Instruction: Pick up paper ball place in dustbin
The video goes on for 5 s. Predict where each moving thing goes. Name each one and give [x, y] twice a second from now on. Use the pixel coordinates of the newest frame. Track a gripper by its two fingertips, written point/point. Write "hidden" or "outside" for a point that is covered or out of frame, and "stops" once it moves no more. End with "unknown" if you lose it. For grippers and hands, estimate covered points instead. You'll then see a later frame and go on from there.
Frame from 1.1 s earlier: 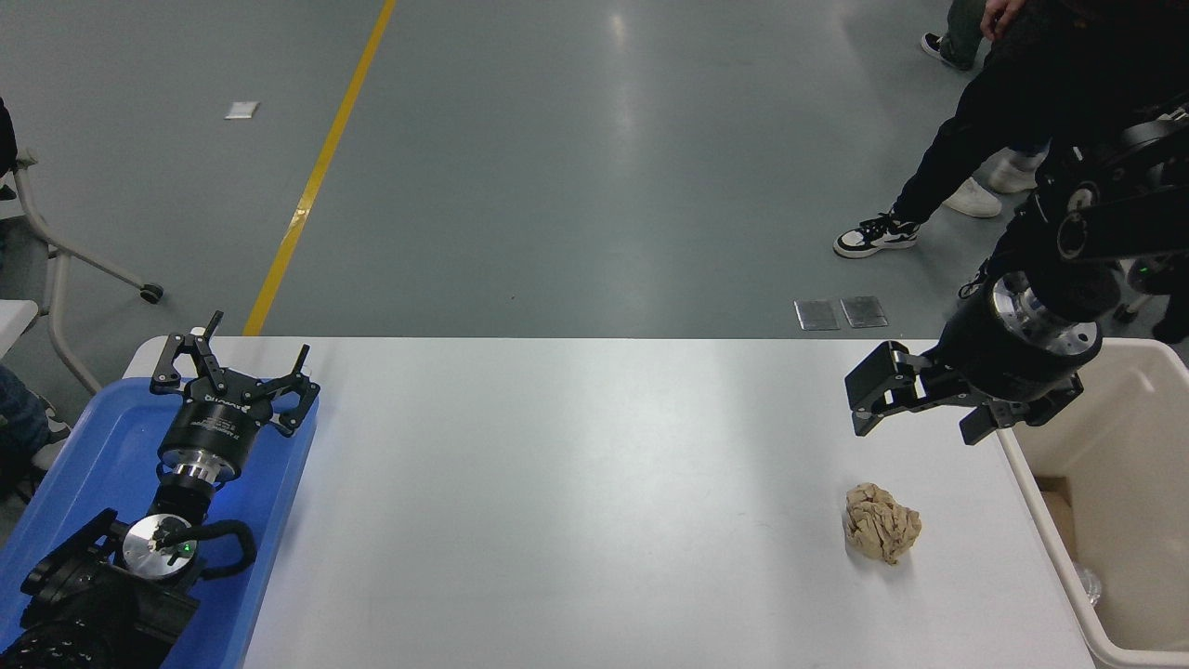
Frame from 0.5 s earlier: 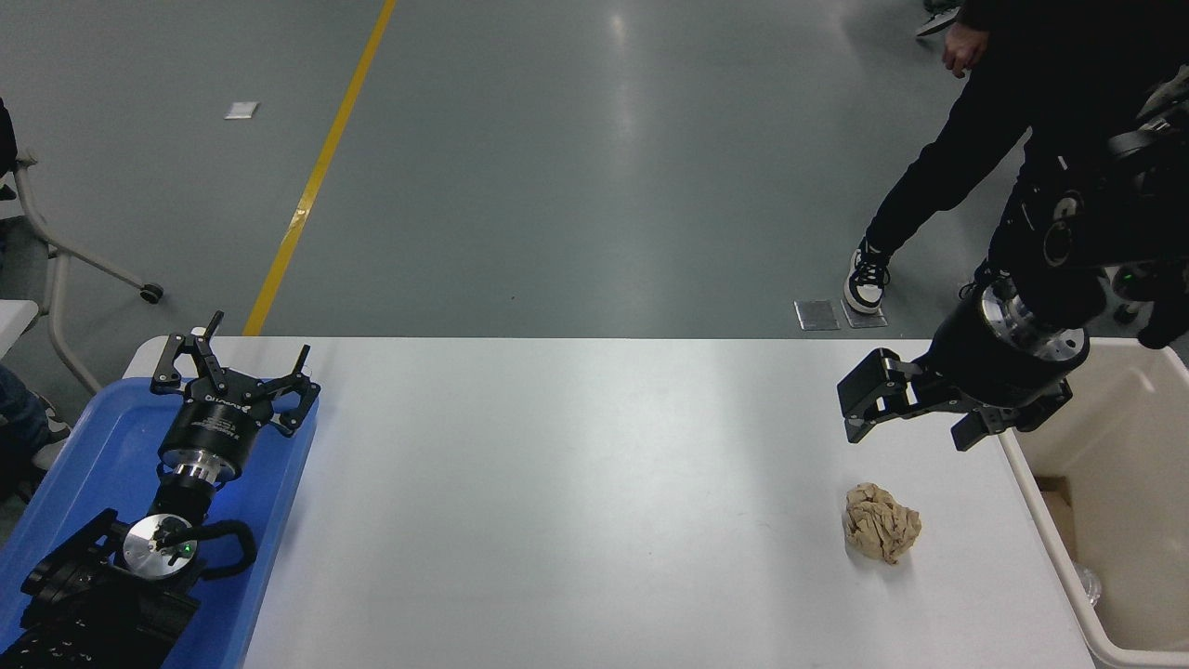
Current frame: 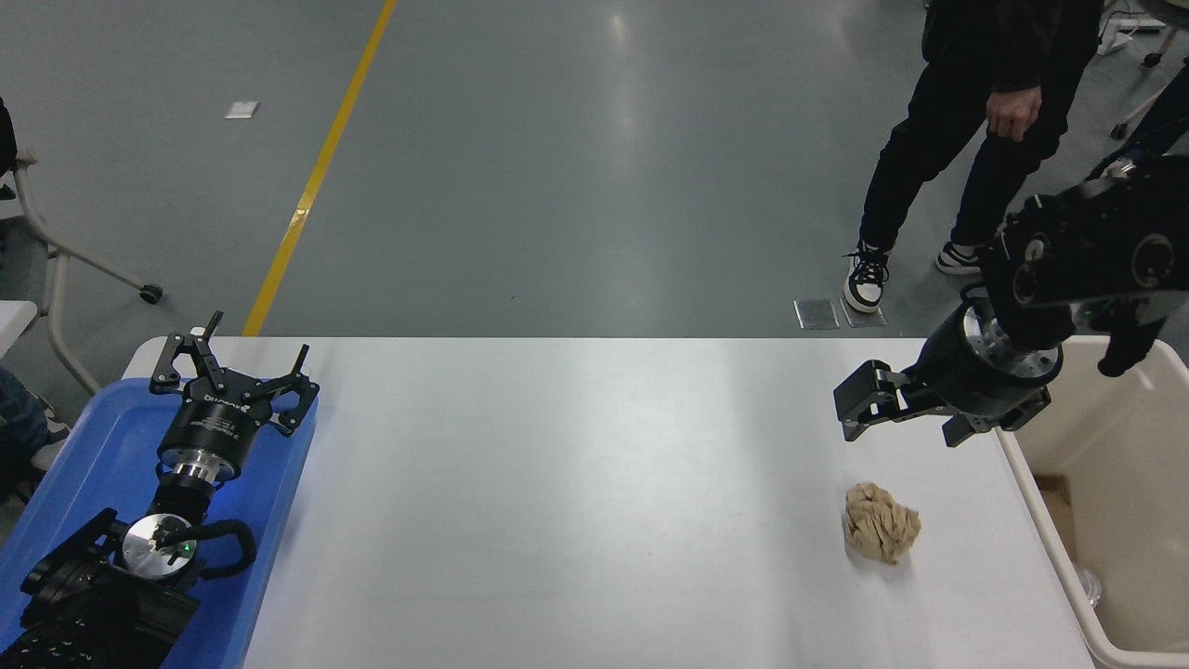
crumpled brown paper ball: [881, 522] [881, 523] [883, 526] [898, 521] [918, 496] [973, 420] [1039, 339] [1114, 307] [1176, 333] [1147, 426] [1115, 465]
robot's right gripper: [854, 435]/[947, 441] [871, 460]/[952, 460] [847, 514]/[920, 515] [885, 533]/[892, 533] [927, 501]/[927, 501] [986, 390]/[986, 390] [1049, 331]/[1049, 331] [1117, 315]/[1117, 315] outside [1140, 455]/[1140, 455] [1084, 461]/[1170, 492]

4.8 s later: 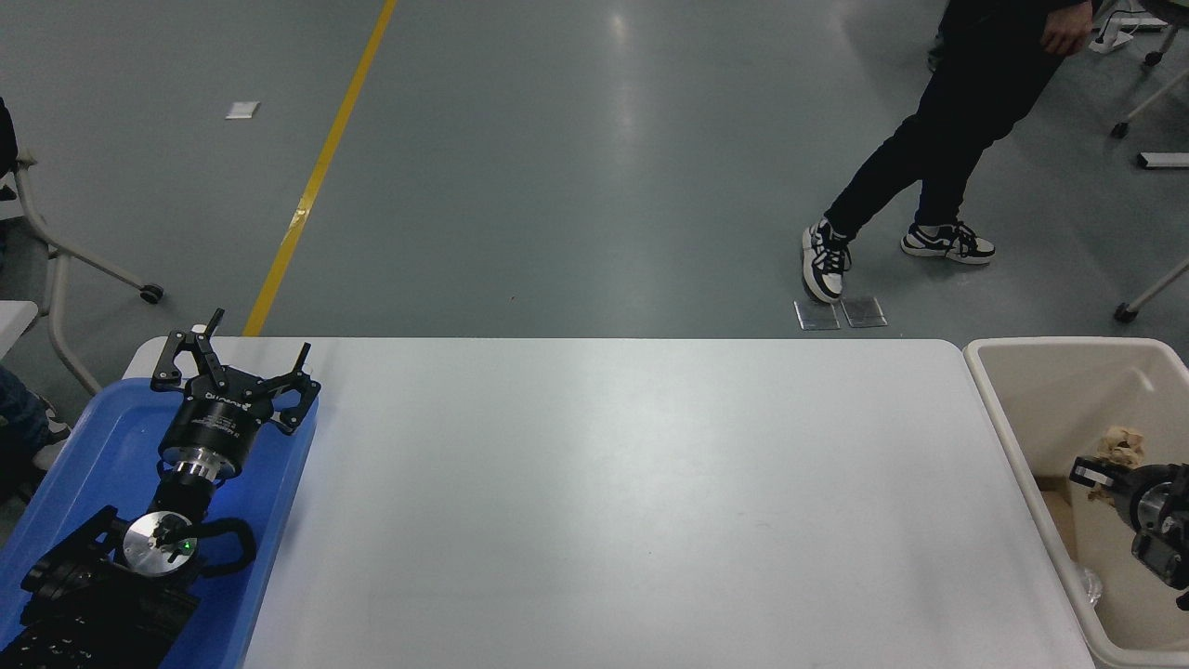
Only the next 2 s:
robot's right gripper: [1123, 473]/[1123, 473] [1075, 460]/[1158, 492] [1037, 445]/[1119, 469] [940, 429]/[1021, 448] [856, 435]/[941, 448]

